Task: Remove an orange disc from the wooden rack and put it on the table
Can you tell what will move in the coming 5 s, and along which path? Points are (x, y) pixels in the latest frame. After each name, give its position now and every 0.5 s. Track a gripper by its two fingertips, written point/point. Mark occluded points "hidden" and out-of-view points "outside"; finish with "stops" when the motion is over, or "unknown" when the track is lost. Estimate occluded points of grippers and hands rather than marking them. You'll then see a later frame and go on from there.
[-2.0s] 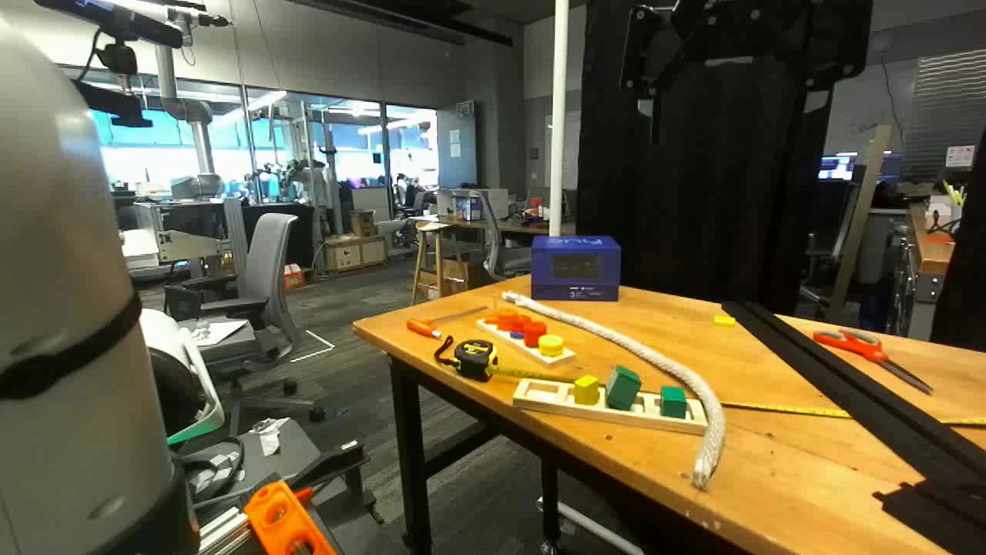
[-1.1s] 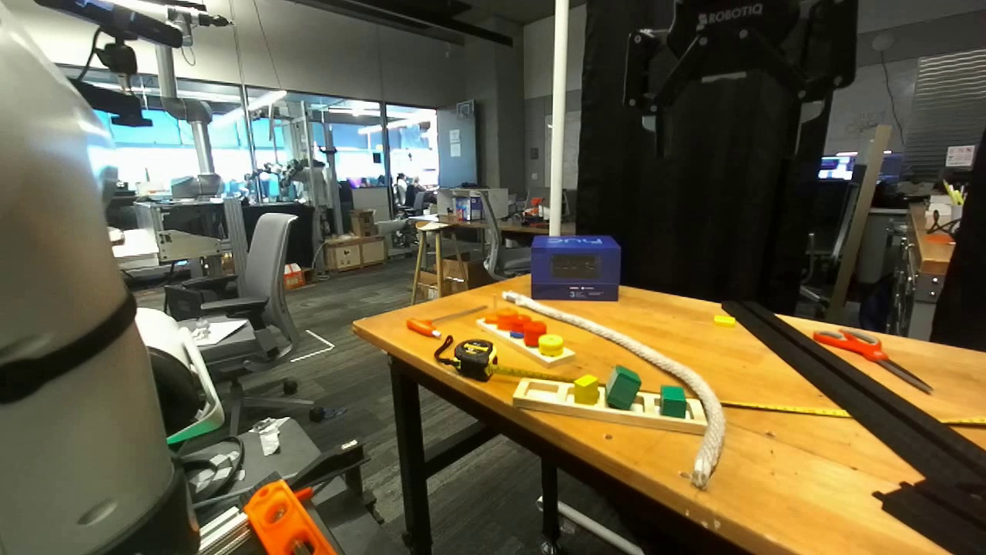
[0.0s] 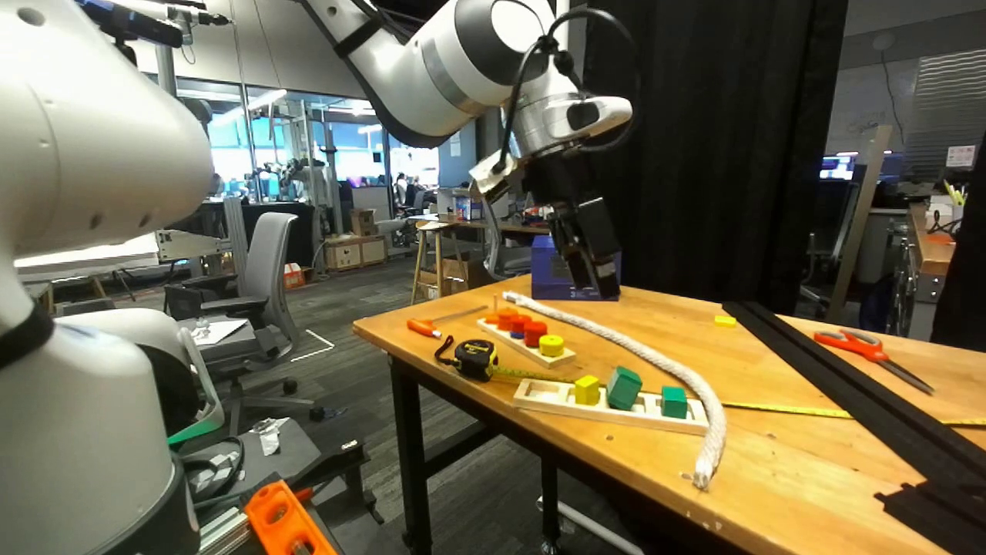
orange disc: (535, 327) (535, 327) (535, 327) (535, 327) (535, 327) (536, 327) (540, 326) (551, 324) (556, 324) stops
wooden peg rack with coloured discs: (525, 336) (525, 336) (525, 336) (525, 336) (526, 336) (527, 336) (530, 335) (538, 332) (541, 331) stops
gripper: (613, 295)/(586, 287) (540, 288)/(549, 282) (519, 291)/(545, 275) (521, 299)/(555, 278) (508, 316)/(550, 299) (508, 333)/(548, 317) (532, 342)/(570, 325) (545, 338)/(580, 321) (547, 335)/(582, 317) (549, 329)/(582, 311) (550, 325)/(584, 307)

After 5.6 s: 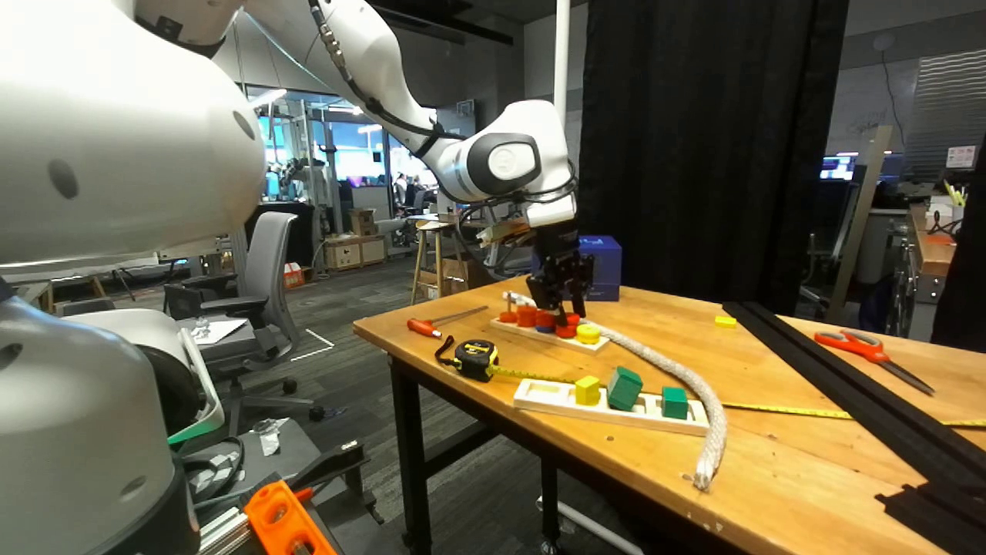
orange disc: (567, 319) (568, 316) (576, 319) (584, 323) (592, 331) (596, 350) (595, 365) stops
gripper: (563, 325)/(578, 316) (563, 321)/(577, 313) (563, 306)/(578, 297) (578, 311)/(594, 302) (582, 338)/(600, 328) (587, 355)/(603, 345) (585, 372)/(604, 361) (575, 369)/(608, 346) (559, 303)/(575, 290) (534, 216)/(531, 219) (542, 117)/(505, 143)

